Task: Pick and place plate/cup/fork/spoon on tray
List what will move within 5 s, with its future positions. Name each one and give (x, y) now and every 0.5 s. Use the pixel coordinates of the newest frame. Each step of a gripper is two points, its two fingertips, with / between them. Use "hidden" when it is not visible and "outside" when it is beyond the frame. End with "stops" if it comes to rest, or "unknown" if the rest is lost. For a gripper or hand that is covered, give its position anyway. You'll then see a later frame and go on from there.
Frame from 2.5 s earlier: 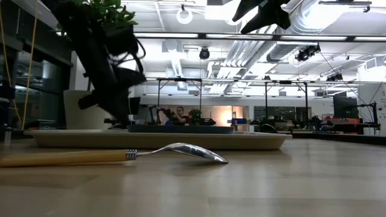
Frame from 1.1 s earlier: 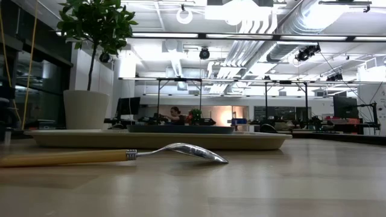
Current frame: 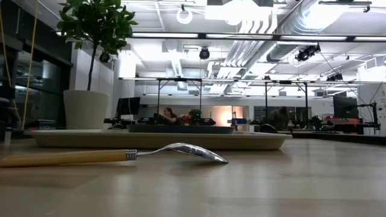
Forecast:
spoon with wooden handle: (112, 155) (112, 155) (112, 155) (104, 153) (122, 68) hidden hidden hidden hidden hidden hidden
robot's left gripper: outside (101, 33)/outside (89, 132)/(71, 137) (86, 146)/(85, 147) (103, 65)/(103, 64) outside outside outside outside outside outside
robot's right gripper: outside outside outside/(267, 4) outside/(267, 3) outside/(267, 3) outside outside outside outside outside outside

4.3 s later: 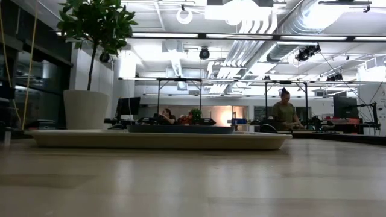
spoon with wooden handle: hidden hidden hidden (202, 4) (184, 2) hidden (156, 7) (134, 22) (100, 87) (89, 117) (86, 127)
robot's left gripper: outside outside outside outside outside outside (161, 3)/(161, 3) (137, 16)/(137, 16) (91, 84)/(91, 84) (93, 112)/(93, 112) (85, 124)/(85, 124)
robot's right gripper: outside outside outside outside outside outside outside outside/(226, 12) outside/(228, 18) stops

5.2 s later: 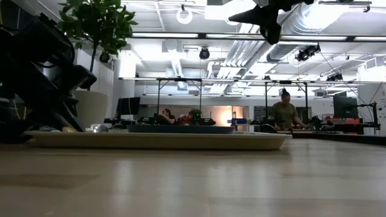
beige tray: (158, 140) (158, 140) (154, 140) (148, 140) (145, 140) (142, 140) stops
blue-gray plate: (180, 130) (180, 130) (178, 130) (174, 130) (172, 130) stops
robot's left gripper: (83, 128)/(83, 128) (81, 130)/(86, 126) (79, 130)/(88, 123) (71, 129)/(80, 123) (69, 129)/(78, 123) (68, 129)/(78, 123) (72, 117)/(81, 111) (122, 24)/(126, 15) outside outside outside
robot's right gripper: outside/(228, 18) outside/(228, 18) outside/(228, 18) outside/(228, 18) outside/(228, 19) (227, 0)/(228, 20) (227, 1)/(229, 21) outside outside outside outside

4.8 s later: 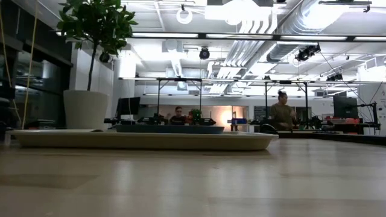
blue-gray cup: hidden hidden hidden hidden hidden hidden hidden hidden hidden (159, 13) (189, 41)
robot's left gripper: outside outside outside outside outside outside outside outside outside outside (185, 32)/(185, 32)

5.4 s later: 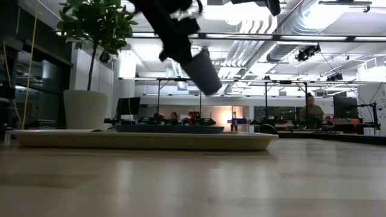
blue-gray plate: (169, 130) (169, 130) (162, 130) stops
blue-gray cup: (201, 72) (215, 110) (210, 113) (209, 114) (210, 116) (212, 117) stops
robot's left gripper: (195, 60)/(195, 60) (210, 93)/(210, 93) (204, 99)/(204, 99) (204, 100)/(204, 100) (206, 99)/(208, 99) (211, 96)/(215, 95) (216, 74)/(221, 72) (221, 13)/(223, 8) outside outside outside
robot's right gripper: (232, 2)/(232, 2) (234, 4)/(234, 4) (235, 5)/(235, 6) (235, 6)/(235, 6) (235, 6)/(235, 6) (235, 6)/(235, 6) (235, 5)/(235, 6) outside outside outside outside

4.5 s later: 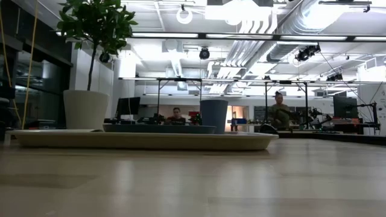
robot's left gripper: outside outside outside outside outside outside outside outside outside (83, 14)/(83, 14) (88, 27)/(88, 27)

